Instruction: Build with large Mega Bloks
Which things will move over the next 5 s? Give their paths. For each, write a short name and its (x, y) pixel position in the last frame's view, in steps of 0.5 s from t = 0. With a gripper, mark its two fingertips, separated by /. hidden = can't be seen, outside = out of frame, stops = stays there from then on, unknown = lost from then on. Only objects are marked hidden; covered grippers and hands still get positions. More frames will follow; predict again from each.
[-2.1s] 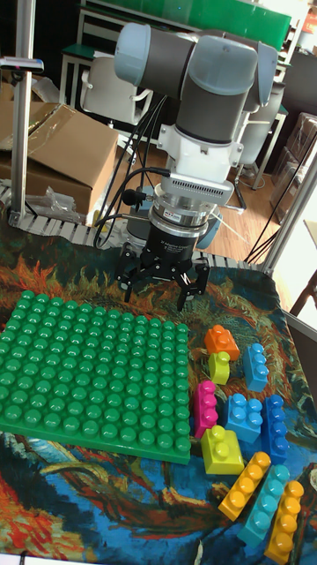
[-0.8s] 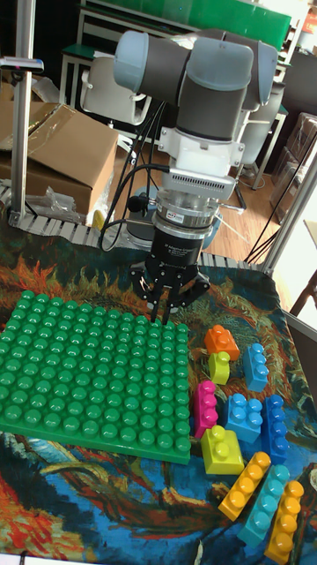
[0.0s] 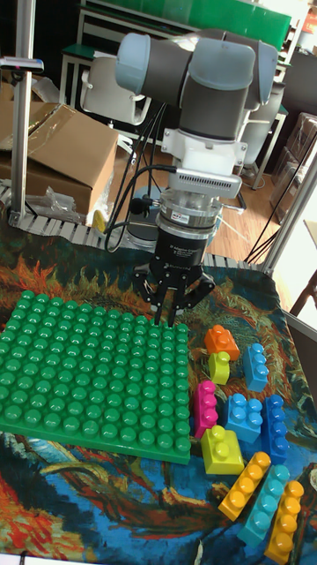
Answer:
black two-finger gripper: (157, 324)/(170, 326) (152, 325)/(170, 327) (155, 329)/(175, 331) (163, 335)/(183, 338) (166, 315)/(187, 316) (164, 312)/(186, 313) (165, 321)/(188, 323) (173, 338)/(198, 340) (180, 351)/(205, 353) (187, 363)/(212, 365) (191, 372)/(218, 374)

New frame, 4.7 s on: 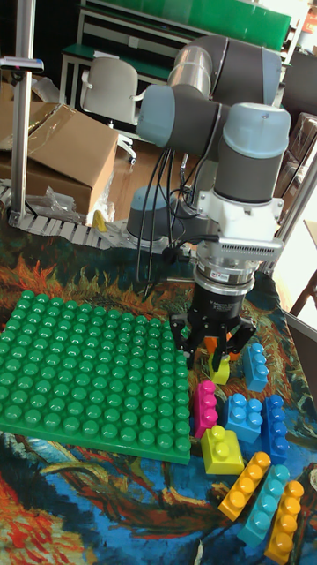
black two-finger gripper: (190, 368)/(215, 370) (193, 375)/(220, 377) (196, 381)/(225, 384) (199, 388)/(230, 390) (198, 393)/(229, 396) (197, 398)/(229, 401) (197, 401)/(228, 405) (194, 399)/(225, 404) (193, 398)/(224, 404) (192, 399)/(223, 405) (195, 402)/(222, 407)

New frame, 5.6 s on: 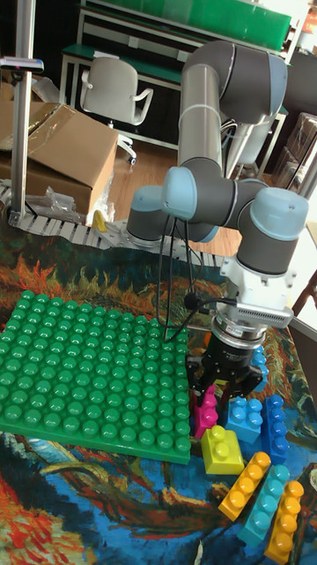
pink three-stud block: (206, 409) (208, 406) (209, 401) (205, 394) (200, 387) (192, 383) (183, 380) (175, 378) (172, 381) (171, 383) (170, 385)
black two-finger gripper: (199, 406)/(221, 410) (203, 403)/(223, 406) (204, 397)/(222, 400) (200, 389)/(219, 393) (196, 382)/(214, 386) (187, 378)/(205, 383) (178, 375)/(195, 380) (169, 373)/(187, 377) (166, 376)/(184, 380) (164, 379)/(183, 382) (163, 381)/(182, 384)

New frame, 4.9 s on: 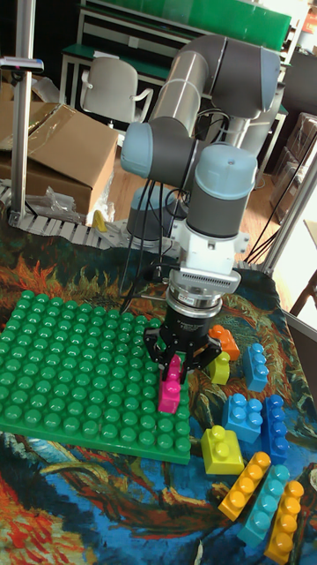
pink three-stud block: (170, 384) (170, 386) (170, 388) (170, 390) (169, 391) (169, 392) stops
black two-finger gripper: (163, 380)/(182, 383) (163, 382)/(182, 385) (163, 384)/(181, 387) (163, 386)/(181, 389) (163, 388)/(181, 391) (163, 390)/(181, 393) (163, 390)/(181, 393) (163, 391)/(181, 394) (164, 391)/(181, 393) (166, 385)/(177, 387) (169, 379)/(173, 380)

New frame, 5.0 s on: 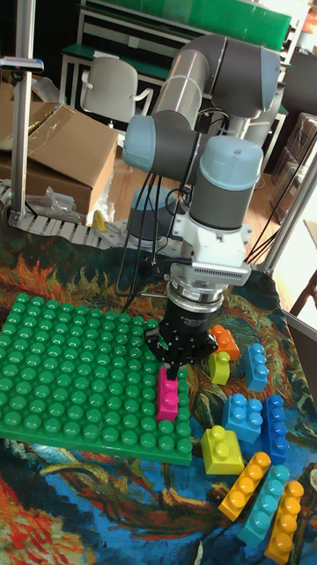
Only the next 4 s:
black two-finger gripper: (169, 379)/(173, 380) (168, 382)/(173, 383) (168, 384)/(172, 385) (168, 383)/(173, 384) (169, 381)/(173, 382) (167, 379)/(171, 380) (164, 378)/(168, 379) (158, 379)/(162, 380) (149, 382)/(154, 383)

